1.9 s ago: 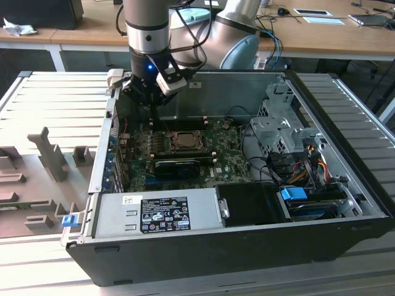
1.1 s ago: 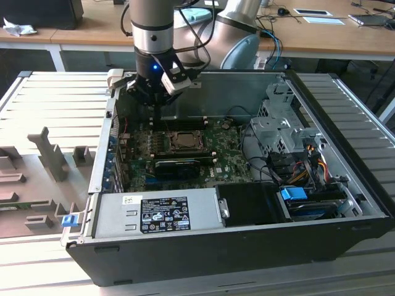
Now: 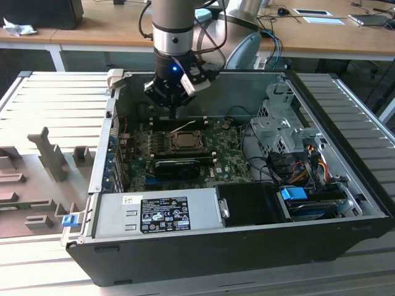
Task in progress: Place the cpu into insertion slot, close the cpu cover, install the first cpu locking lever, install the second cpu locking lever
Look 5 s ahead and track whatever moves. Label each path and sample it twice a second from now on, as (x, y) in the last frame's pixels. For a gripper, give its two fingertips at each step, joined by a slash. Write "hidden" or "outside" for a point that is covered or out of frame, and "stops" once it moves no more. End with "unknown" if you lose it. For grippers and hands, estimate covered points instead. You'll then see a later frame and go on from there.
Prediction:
gripper: (173, 122)/(173, 122) (178, 122)/(178, 122) (180, 123)/(180, 123) (180, 125)/(180, 125) (181, 125)/(180, 126) (181, 126)/(181, 126) (183, 127)/(182, 127) (186, 128)/(186, 128) (188, 129)/(188, 129) (190, 130)/(190, 130) (192, 130)/(192, 130)

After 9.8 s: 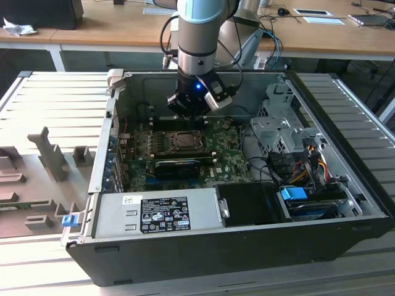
gripper: (191, 128)/(191, 128) (192, 129)/(191, 129) (192, 130)/(192, 130) (192, 130)/(192, 130) (192, 132)/(192, 132) (192, 132)/(192, 132) (193, 131)/(192, 131) (193, 134)/(193, 134) (194, 137)/(194, 137) (194, 135)/(194, 135) (194, 139)/(194, 139)

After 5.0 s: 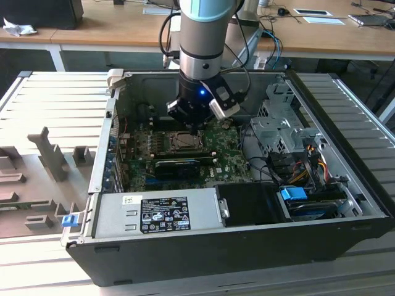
gripper: (194, 139)/(194, 139) (195, 143)/(195, 143) (195, 145)/(195, 145) (195, 147)/(195, 147) (192, 150)/(192, 150) (177, 151)/(177, 151) (175, 154)/(174, 154) stops

